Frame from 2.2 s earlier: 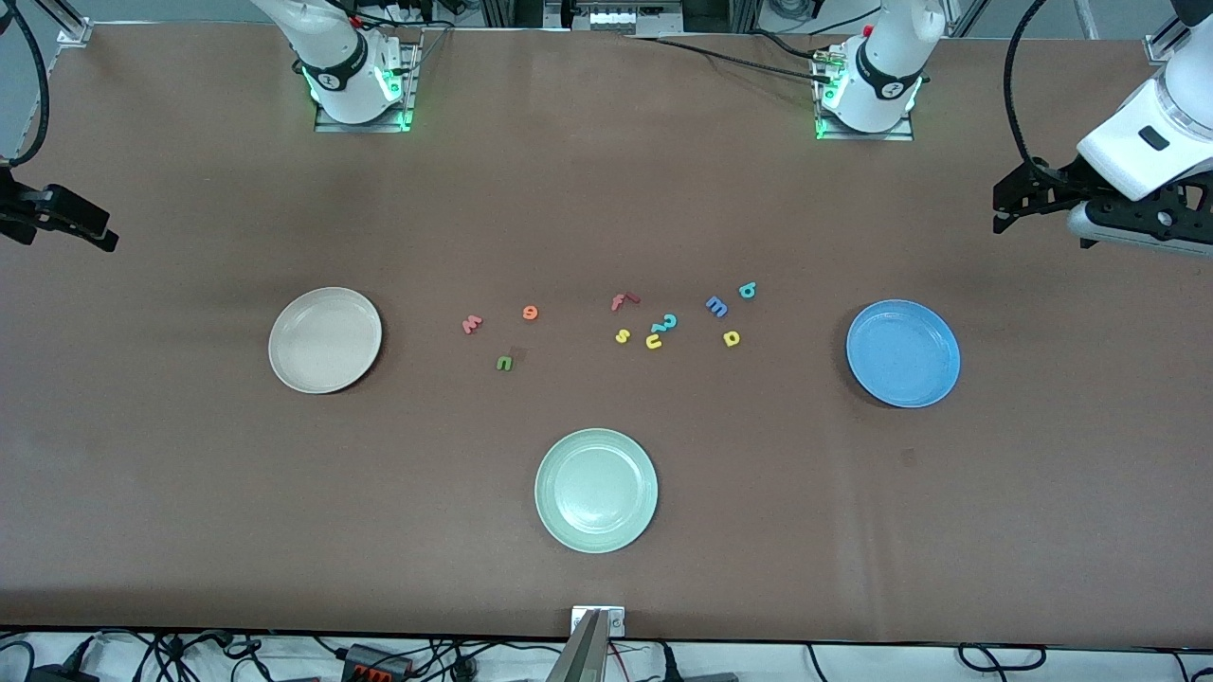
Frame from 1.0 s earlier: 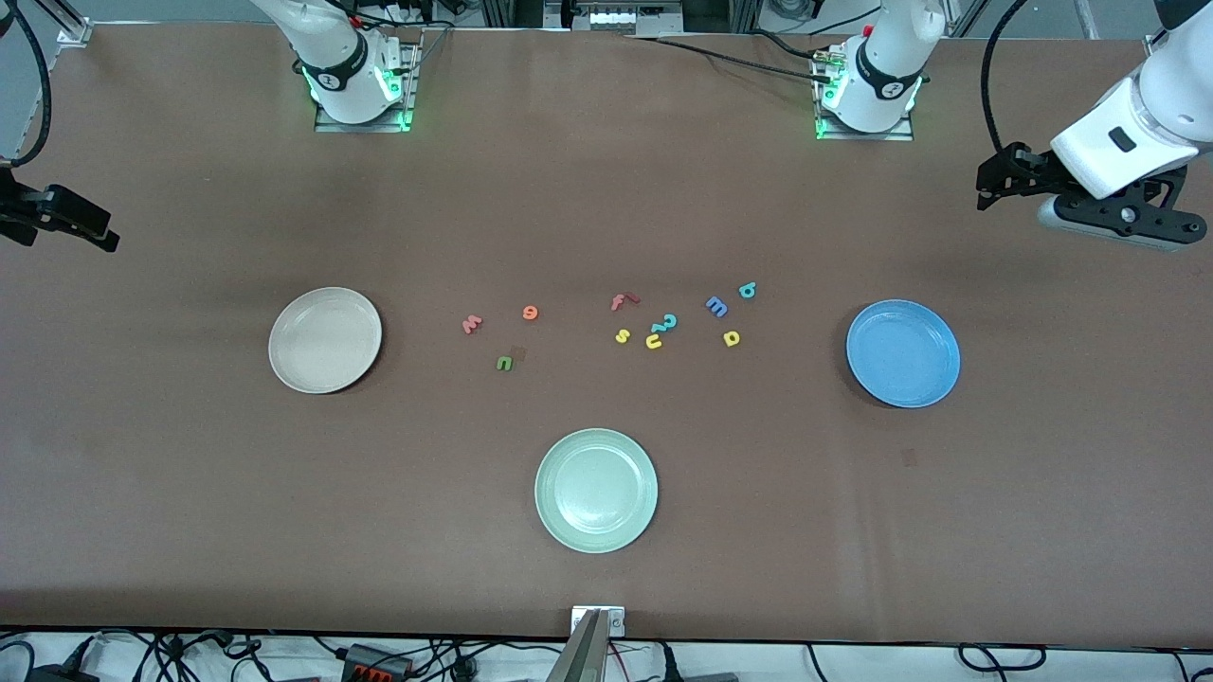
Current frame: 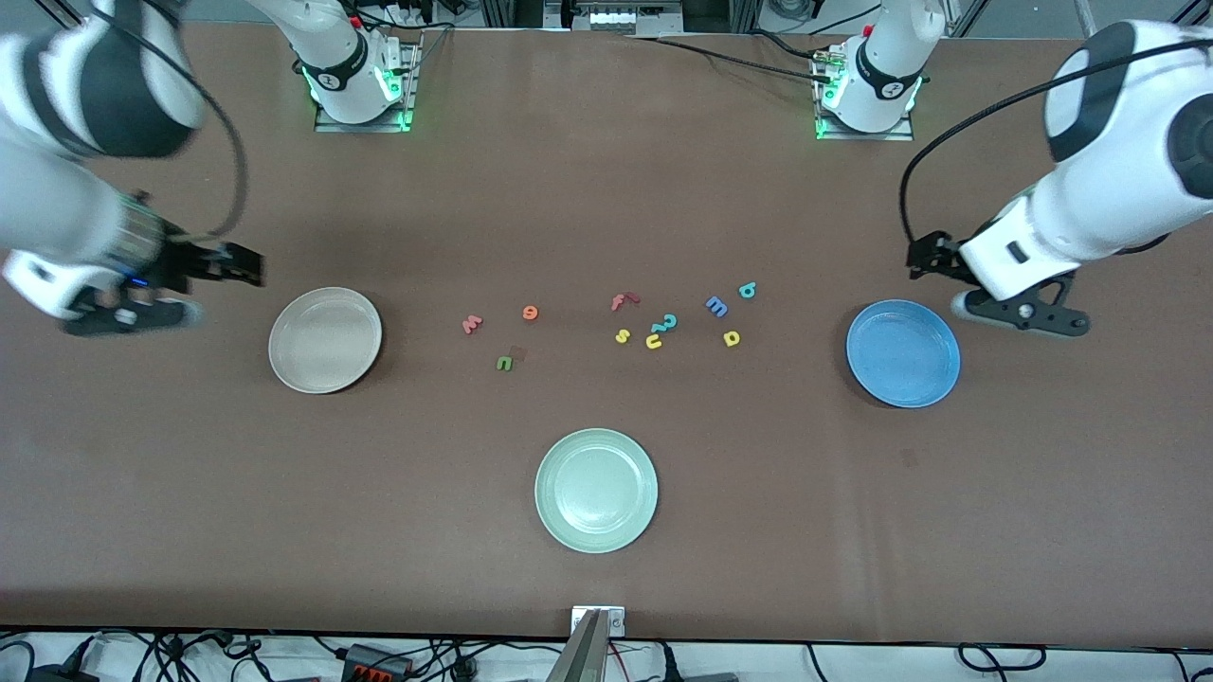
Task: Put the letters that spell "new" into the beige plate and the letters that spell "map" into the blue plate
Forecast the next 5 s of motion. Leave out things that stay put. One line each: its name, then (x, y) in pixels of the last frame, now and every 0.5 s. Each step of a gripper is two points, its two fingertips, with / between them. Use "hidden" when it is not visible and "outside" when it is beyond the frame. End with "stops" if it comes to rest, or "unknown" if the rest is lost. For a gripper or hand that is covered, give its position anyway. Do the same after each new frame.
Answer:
blue letter m: (716, 305) hidden hidden hidden hidden hidden hidden hidden hidden (866, 343) (866, 343)
robot's left gripper: (913, 273)/(980, 287) (811, 310)/(867, 301) (725, 310)/(768, 287) (704, 313)/(742, 292) (706, 315)/(727, 302) (710, 313)/(721, 306) (790, 321)/(803, 316) (890, 339)/(906, 340) (872, 344)/(889, 346) (812, 336)/(861, 350) (724, 327)/(771, 343)
robot's right gripper: (191, 288)/(257, 281) (371, 328)/(428, 321) (420, 320)/(472, 328) (447, 317)/(486, 344) (448, 304)/(484, 334) (457, 312)/(485, 338) (468, 325)/(481, 336) (461, 336)/(471, 345) (337, 350)/(350, 356) (322, 341)/(336, 346) (317, 359)/(363, 373)

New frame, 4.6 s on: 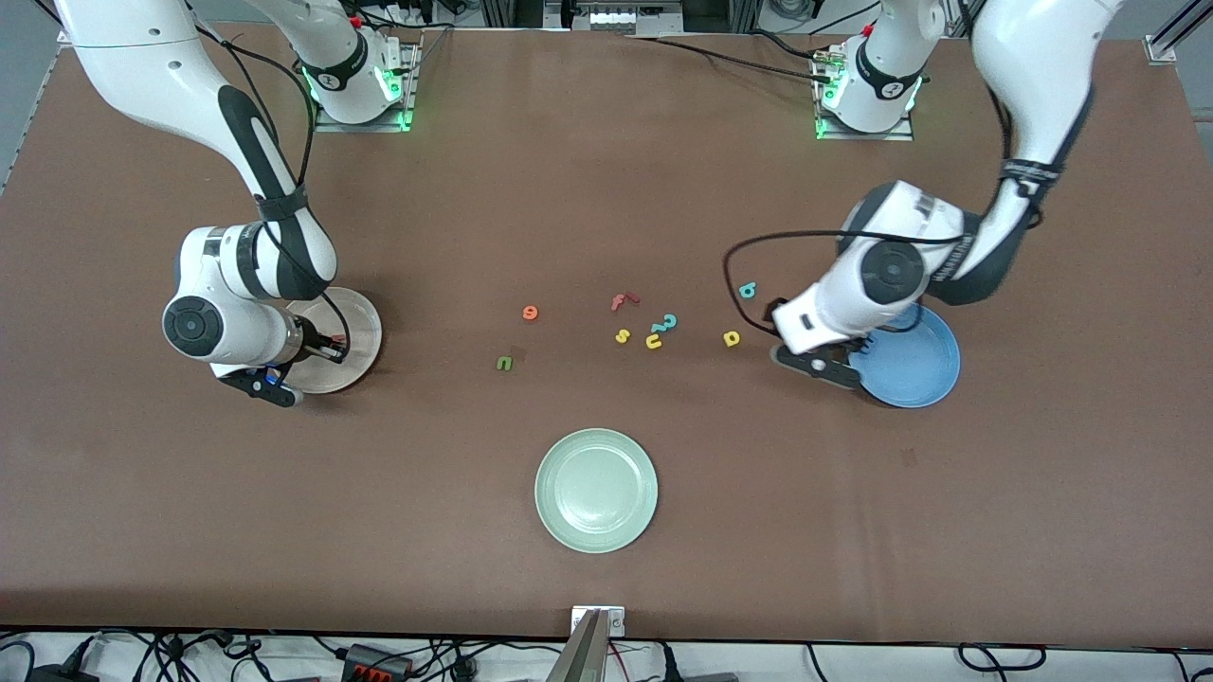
yellow letter a: (732, 337) hidden hidden hidden hidden hidden hidden hidden hidden (923, 335) (923, 335)
robot's left gripper: (779, 327)/(829, 344) (717, 331)/(765, 339) (714, 338)/(761, 333) (717, 338)/(744, 334) (723, 341)/(742, 339) (743, 346)/(757, 344) (845, 340)/(861, 340) (904, 338)/(920, 338) (884, 328)/(918, 331) (782, 285)/(833, 292) (738, 256)/(778, 284)
robot's right gripper: (319, 340)/(341, 349) (340, 365)/(390, 374) (437, 360)/(489, 359) (483, 366)/(520, 366) (488, 367)/(517, 367) (490, 365)/(514, 365) (487, 369)/(501, 369) (374, 368)/(388, 372) (319, 331)/(333, 334) (306, 327)/(320, 330) (300, 341)/(340, 347)

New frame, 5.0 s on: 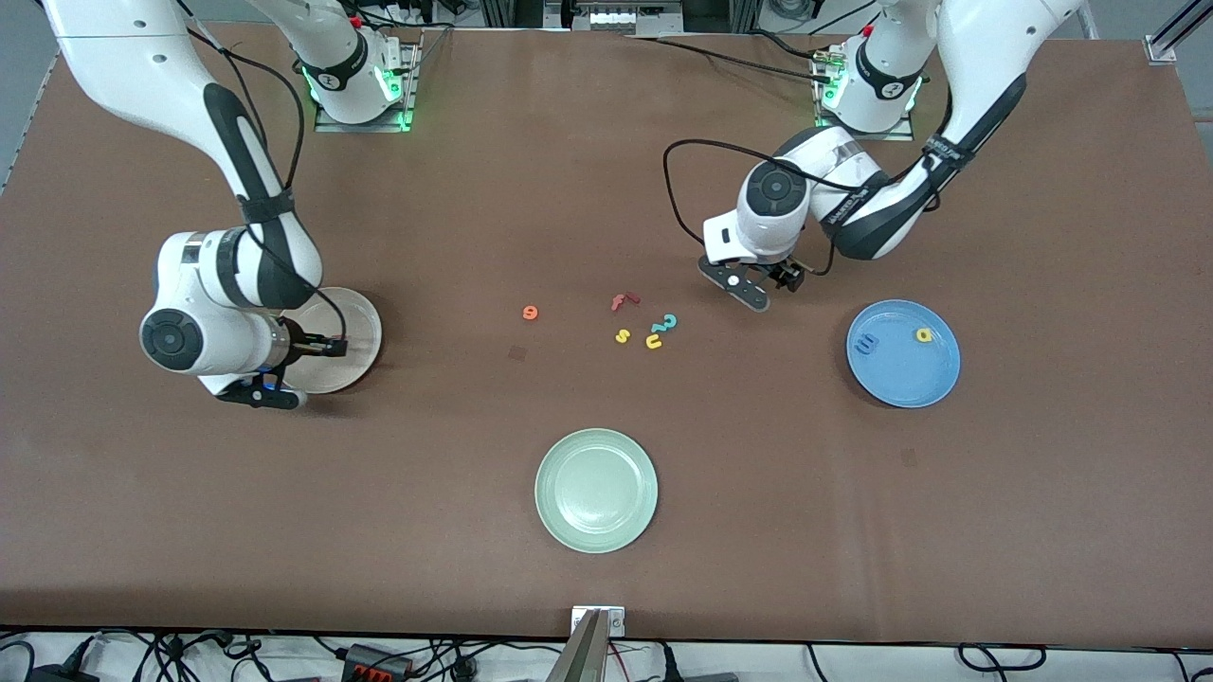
orange letter e: (531, 313) (531, 313) hidden (531, 313) hidden hidden hidden hidden hidden hidden (360, 333)
teal letter p: hidden (747, 290) hidden hidden hidden hidden hidden hidden (893, 352) stops
robot's left gripper: (738, 256)/(778, 284) (733, 264)/(759, 300) (737, 278)/(754, 311) (743, 292)/(750, 304) (764, 297)/(771, 309) (852, 329)/(863, 340) (897, 343)/(911, 353) (883, 340)/(928, 367) (925, 320)/(988, 345) (956, 312)/(1026, 332) (992, 289)/(1068, 293)
robot's right gripper: (300, 341)/(340, 347) (395, 339)/(445, 336) (484, 313)/(532, 317) (498, 308)/(542, 316) (510, 305)/(544, 312) (518, 311)/(540, 315) (510, 323)/(523, 326) (392, 344)/(406, 346) (343, 326)/(358, 327) (335, 332)/(369, 334) (229, 335)/(289, 342)

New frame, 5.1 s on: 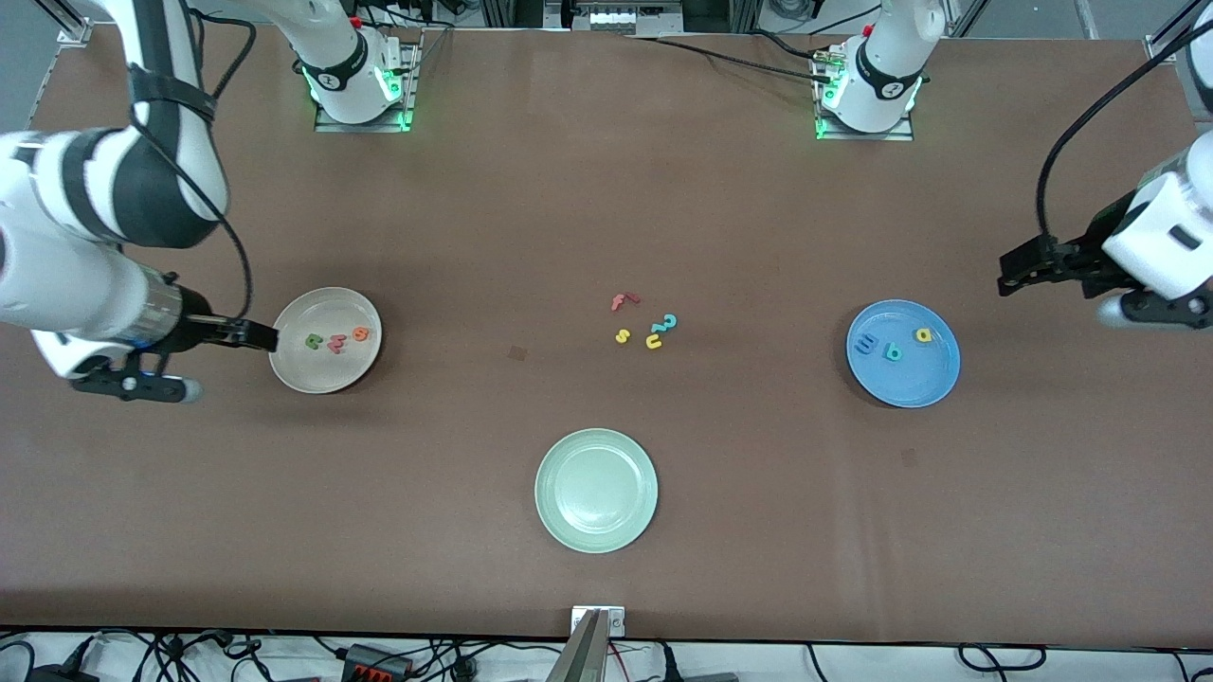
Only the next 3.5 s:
robot's left gripper: (1001, 289)/(1078, 291) (1003, 257)/(1080, 261) (1001, 248)/(1078, 255) stops
robot's right gripper: (213, 336)/(274, 344) (119, 340)/(185, 351) (18, 294)/(92, 302) (31, 268)/(107, 275) (43, 256)/(119, 260) stops

